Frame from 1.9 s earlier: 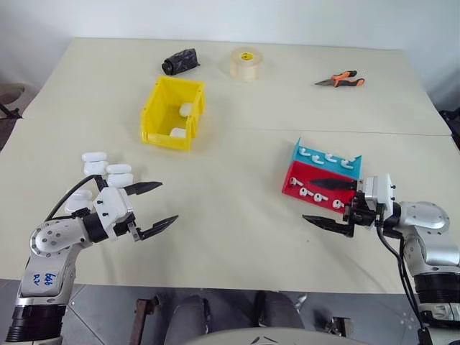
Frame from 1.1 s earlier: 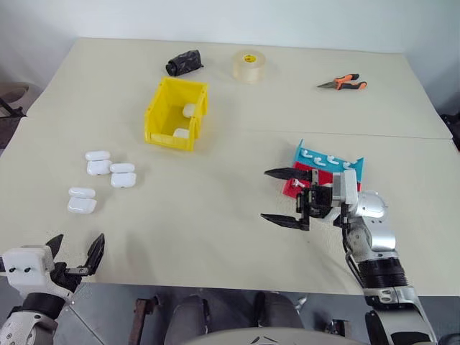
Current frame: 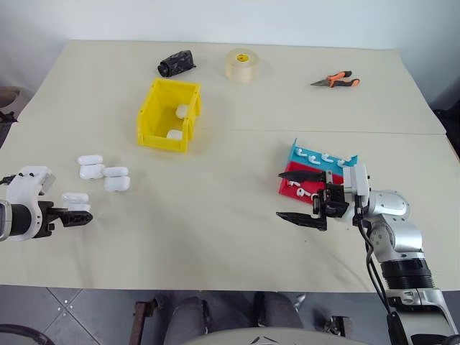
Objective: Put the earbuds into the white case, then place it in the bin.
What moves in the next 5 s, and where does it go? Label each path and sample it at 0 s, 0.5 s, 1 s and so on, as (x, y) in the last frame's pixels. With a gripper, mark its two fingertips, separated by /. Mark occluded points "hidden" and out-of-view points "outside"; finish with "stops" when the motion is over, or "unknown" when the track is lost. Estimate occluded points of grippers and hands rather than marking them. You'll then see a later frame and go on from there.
white earbud case: (75, 206) (79, 203) (76, 205) (81, 204) (165, 192) (229, 211) (244, 214) (261, 219) stops
white earbud: (326, 158) (329, 158) (327, 158) (329, 159) (332, 159) (335, 160) (335, 160) (339, 160) (337, 159) (336, 157) (335, 156)
red and blue tray: (319, 178) (321, 178) (319, 178) (321, 178) (324, 179) (326, 180) (326, 180) (330, 180) (330, 179) stops
left gripper: (70, 211)/(93, 217) (78, 200)/(98, 208) (78, 203)/(96, 213) (81, 208)/(98, 213) (162, 186)/(179, 208) (229, 197)/(239, 231) (244, 200)/(251, 235) (262, 205)/(267, 240) (264, 205)/(270, 240) stops
right gripper: (278, 175)/(276, 213) (277, 180)/(273, 217) (275, 180)/(271, 217) (275, 181)/(271, 218) (308, 182)/(298, 217) (348, 193)/(333, 227) (354, 194)/(339, 226) (345, 184)/(334, 213) (351, 194)/(342, 217) (350, 196)/(344, 212) (348, 199)/(343, 208)

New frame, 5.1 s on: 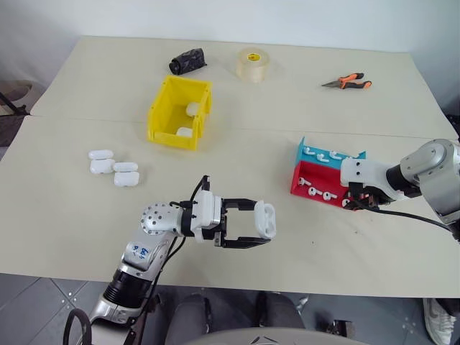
white earbud case: (264, 219) (264, 219) (254, 214) (251, 211) (254, 206) (255, 207) (254, 208) (244, 216) (252, 211) (263, 212) (262, 207)
white earbud: (348, 203) (345, 203) (305, 205) (277, 180) (264, 188) (262, 195) (261, 201) (248, 208) (255, 203) (267, 204) (264, 199)
left gripper: (265, 205)/(271, 240) (264, 205)/(270, 240) (256, 199)/(260, 234) (252, 197)/(257, 231) (256, 194)/(261, 229) (256, 195)/(261, 229) (256, 196)/(261, 230) (245, 203)/(250, 236) (252, 198)/(259, 231) (263, 198)/(270, 231) (262, 193)/(269, 226)
right gripper: (347, 199)/(343, 208) (344, 199)/(340, 206) (301, 198)/(301, 209) (274, 174)/(271, 185) (262, 180)/(259, 191) (262, 180)/(256, 203) (264, 174)/(255, 213) (326, 162)/(311, 198) (352, 153)/(337, 185) (349, 129)/(334, 154) (343, 147)/(336, 169)

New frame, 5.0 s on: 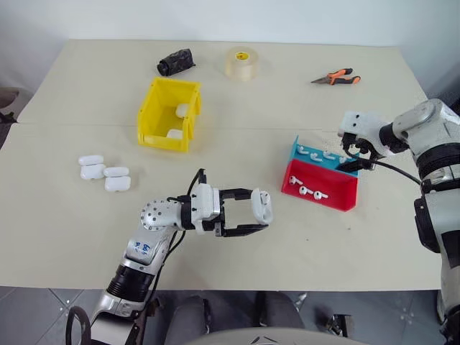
white earbud case: (262, 207) (261, 206) (261, 205) (261, 205) (261, 204) (261, 203) (261, 203) (254, 183) (259, 179) (263, 178) (256, 179)
white earbud: (264, 199) (264, 198) (264, 197) (264, 197) (264, 196) (264, 196) (264, 196) (257, 175) (262, 171) (266, 170) (259, 172)
white earbud: (328, 155) (329, 157) (329, 158) (330, 159) (329, 159) (328, 159) (323, 149) (295, 165) (278, 170) (270, 179) (261, 185)
left gripper: (262, 193)/(269, 226) (261, 191)/(269, 224) (261, 191)/(268, 224) (261, 190)/(269, 223) (261, 190)/(269, 223) (261, 190)/(269, 222) (261, 190)/(268, 222) (254, 171)/(262, 201) (258, 168)/(268, 198) (262, 168)/(272, 198) (256, 170)/(265, 198)
right gripper: (343, 147)/(336, 169) (336, 147)/(328, 168) (329, 148)/(321, 166) (326, 151)/(321, 163) (326, 154)/(323, 162) (326, 155)/(323, 162) (321, 144)/(319, 150) (294, 157)/(293, 166) (278, 161)/(276, 168) (271, 170)/(269, 178) (275, 176)/(272, 187)

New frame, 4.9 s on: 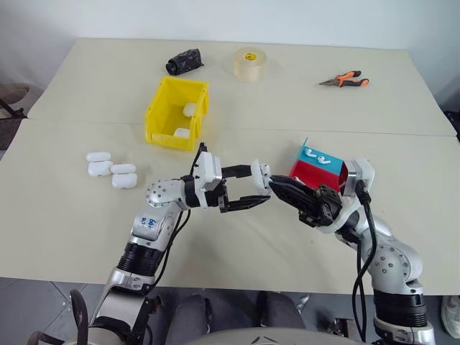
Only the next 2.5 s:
white earbud case: (261, 178) (241, 186) (244, 199) (240, 198) (201, 197) (155, 150)
white earbud: (264, 170) (245, 179) (246, 193) hidden hidden hidden
white earbud: (267, 184) (245, 192) (246, 205) hidden hidden hidden
left gripper: (261, 169)/(271, 197) (241, 175)/(245, 203) (242, 187)/(245, 213) (239, 187)/(242, 213) (196, 188)/(209, 210) (148, 150)/(170, 159)
right gripper: (271, 176)/(269, 184) (278, 178)/(274, 196) (249, 191)/(248, 195) (266, 188)/(265, 191) (293, 159)/(281, 188) (304, 158)/(288, 193)

